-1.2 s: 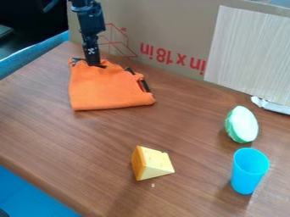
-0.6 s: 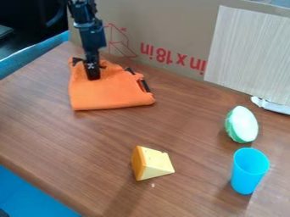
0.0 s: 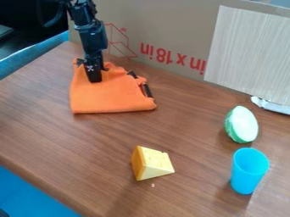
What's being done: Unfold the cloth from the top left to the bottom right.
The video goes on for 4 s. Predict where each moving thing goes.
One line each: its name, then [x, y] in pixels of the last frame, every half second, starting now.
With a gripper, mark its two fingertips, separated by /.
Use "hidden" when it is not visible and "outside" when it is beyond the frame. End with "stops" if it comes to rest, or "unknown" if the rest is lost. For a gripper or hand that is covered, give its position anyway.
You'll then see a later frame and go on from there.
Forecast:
orange cloth: [109, 90] [108, 89] [109, 90] [110, 92] [112, 95] [112, 99] [110, 113] [107, 124] [101, 132]
black robot gripper: [96, 82]/[96, 75] [93, 78]/[95, 76] [89, 78]/[92, 76] [84, 78]/[88, 76] [83, 97]/[88, 96] [80, 117]/[86, 115] [75, 145]/[81, 143] [70, 165]/[76, 162] [72, 174]/[73, 158]

